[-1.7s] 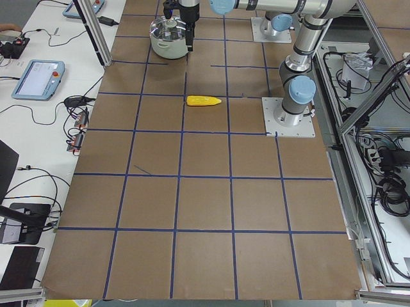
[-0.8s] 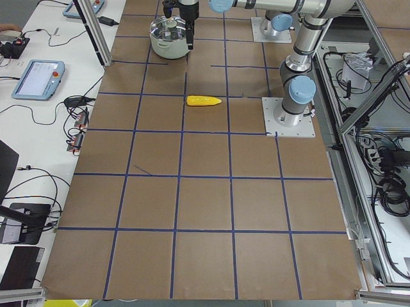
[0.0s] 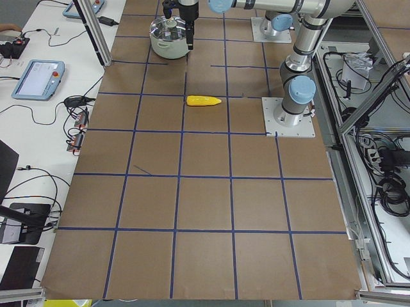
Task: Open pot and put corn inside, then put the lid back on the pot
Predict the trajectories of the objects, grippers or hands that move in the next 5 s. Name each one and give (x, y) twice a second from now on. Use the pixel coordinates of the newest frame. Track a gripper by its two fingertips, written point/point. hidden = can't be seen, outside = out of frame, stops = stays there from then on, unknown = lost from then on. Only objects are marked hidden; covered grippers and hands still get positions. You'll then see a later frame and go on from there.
glass pot lid: (170, 28) (170, 28) (170, 28) (170, 28) (170, 28) hidden hidden hidden hidden (204, 1) (204, 1)
robot's left gripper: (191, 50)/(191, 37) (191, 50)/(191, 37) (191, 50)/(191, 37) (191, 50)/(191, 37) (191, 51)/(192, 38) (191, 50)/(191, 37) (192, 55)/(192, 42) (191, 75)/(192, 63) (194, 96)/(195, 83) (198, 106)/(199, 94) (198, 106)/(199, 97)
robot's right gripper: outside (177, 9)/(177, 0) (171, 23)/(170, 14) (171, 27)/(171, 19) (171, 27)/(171, 21) (172, 25)/(172, 20) (180, 9)/(179, 4) outside outside stops

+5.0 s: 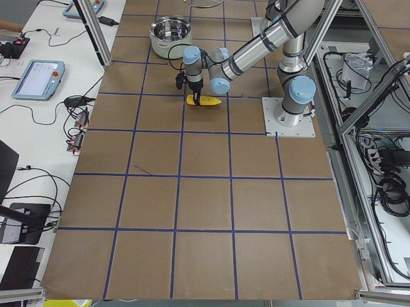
yellow corn cob: (203, 100) (197, 81) (192, 61) (186, 45) (179, 32) (172, 27) (171, 30) (171, 37) stops
glass pot lid: (204, 1) (204, 1) (204, 1) (204, 1) hidden hidden hidden hidden hidden hidden (174, 8)
robot's left gripper: (198, 106)/(199, 97) (195, 92)/(195, 89) (188, 66)/(188, 63) (179, 47)/(180, 43) (173, 35)/(174, 32) (167, 29)/(168, 26) (166, 31)/(166, 28) (168, 34)/(168, 26) (168, 39)/(170, 28) (180, 48)/(181, 37) (196, 53)/(196, 41)
robot's right gripper: outside outside outside outside outside outside outside outside outside outside (178, 4)/outside

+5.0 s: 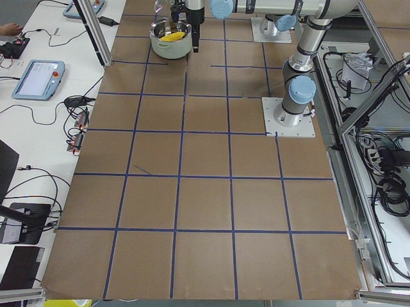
glass pot lid: (174, 8) (173, 16) (172, 24) (171, 27) stops
robot's right gripper: (178, 4)/outside (171, 18)/(170, 13) (173, 22)/(172, 17) (173, 23)/(172, 18) (172, 24)/(171, 19) (171, 24)/(170, 19) (170, 25)/(170, 19) (170, 24)/(169, 15) (177, 9)/outside outside outside

